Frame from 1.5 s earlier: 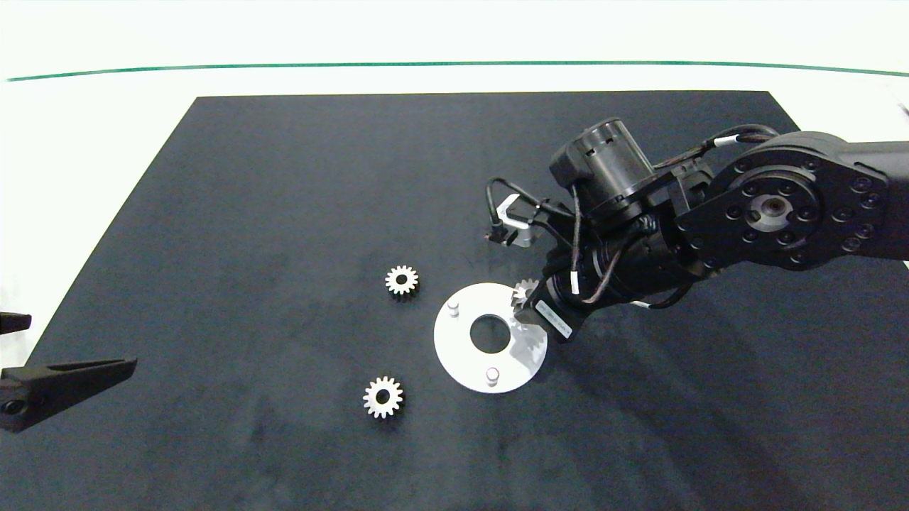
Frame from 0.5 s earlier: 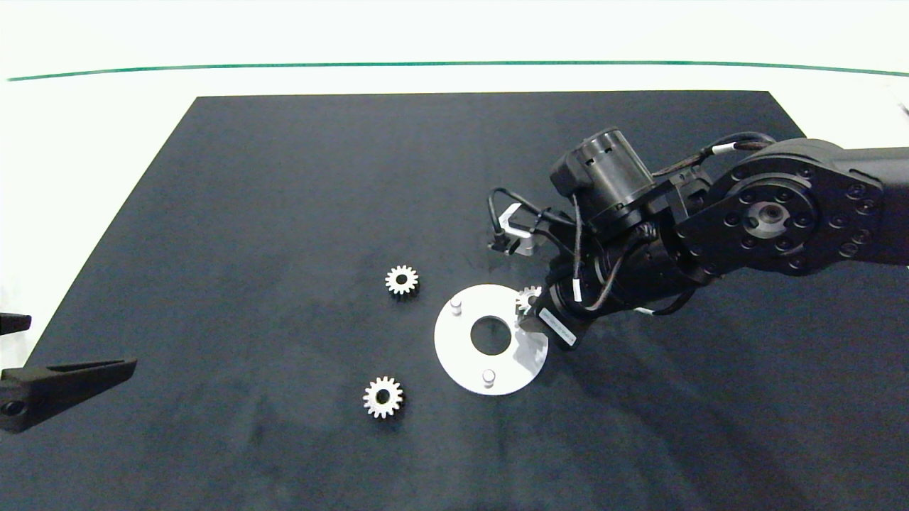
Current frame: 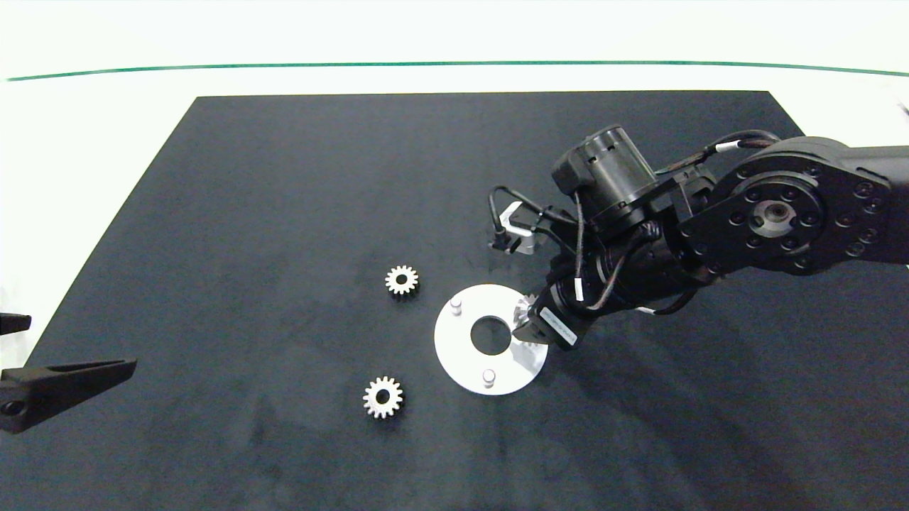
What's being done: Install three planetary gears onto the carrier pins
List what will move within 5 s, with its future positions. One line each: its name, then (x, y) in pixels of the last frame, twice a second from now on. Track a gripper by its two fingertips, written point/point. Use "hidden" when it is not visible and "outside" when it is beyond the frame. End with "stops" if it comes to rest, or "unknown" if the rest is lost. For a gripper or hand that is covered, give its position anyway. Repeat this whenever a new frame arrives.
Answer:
robot's left gripper: (19, 323)/(127, 363) (63, 338)/(162, 377) (161, 342)/(254, 386) (283, 355)/(359, 419) (322, 369)/(388, 441) (357, 363)/(417, 434) (363, 374)/(420, 445) (370, 371)/(423, 437) (371, 378)/(416, 432) (371, 383)/(408, 428) (382, 381)/(410, 413)
robot's right gripper: (515, 334)/(557, 276) (576, 330)/(625, 266) (761, 365)/(832, 290) outside outside outside outside stops

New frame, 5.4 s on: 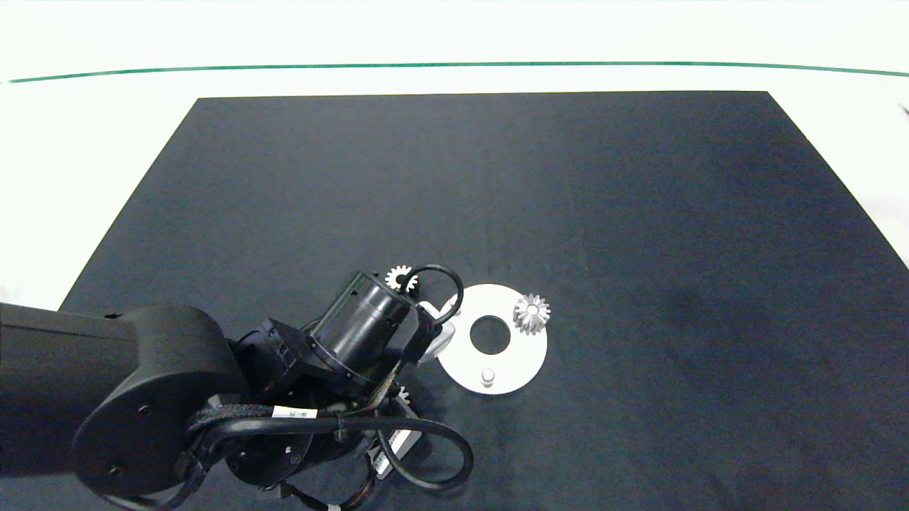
small silver gear: (391, 399) (387, 400) (425, 385) hidden hidden hidden hidden hidden hidden hidden hidden
robot's left gripper: (384, 386)/(404, 411) (382, 395)/(395, 410) (422, 374)/(434, 388) (460, 355)/(472, 370) (473, 356)/(485, 370) (476, 360)/(488, 374) (487, 357)/(499, 372) (494, 363)/(507, 377) (490, 360)/(502, 374) (483, 356)/(495, 370) (481, 357)/(493, 371)

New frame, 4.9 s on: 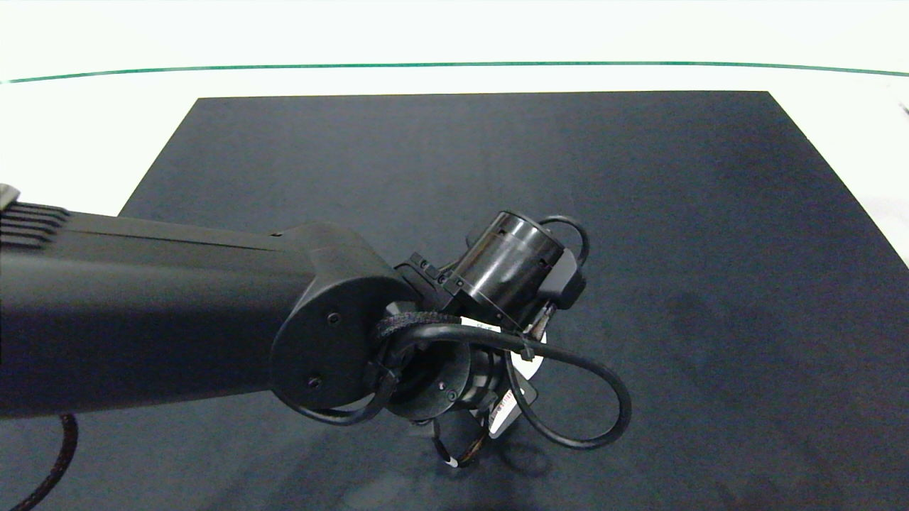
robot's left gripper: (481, 357)/(493, 370) (458, 330)/(519, 400) (441, 296)/(506, 354) (375, 256)/(442, 292) (369, 253)/(435, 287) (368, 250)/(433, 281) (363, 255)/(425, 284) (371, 260)/(423, 285) (380, 265)/(421, 284) (385, 269)/(417, 283) (390, 273)/(412, 283)

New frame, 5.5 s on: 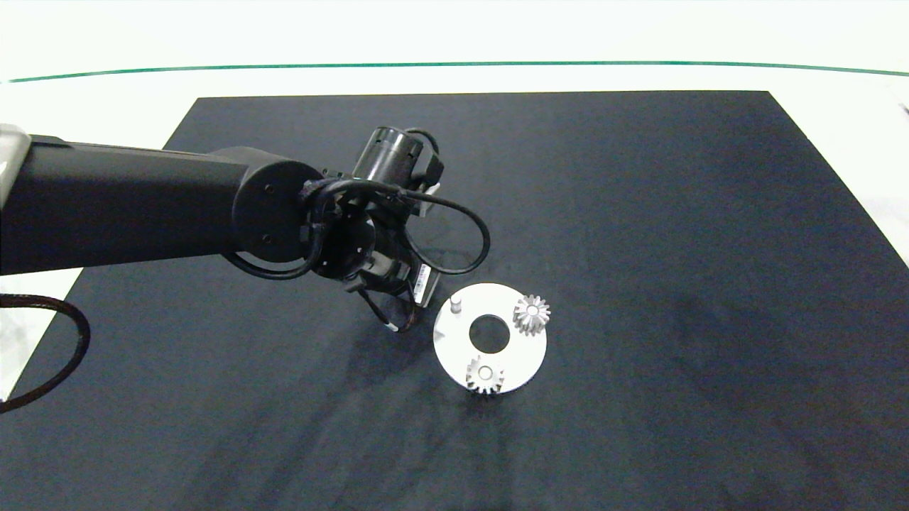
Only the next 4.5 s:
robot's left gripper: (399, 271)/(412, 277) (432, 270)/(445, 277) (449, 273)/(463, 281) (437, 283)/(450, 291) (443, 285)/(455, 293) (449, 283)/(462, 291) (447, 284)/(460, 292) (446, 286)/(459, 294) (435, 280)/(475, 306) (423, 274)/(488, 316)

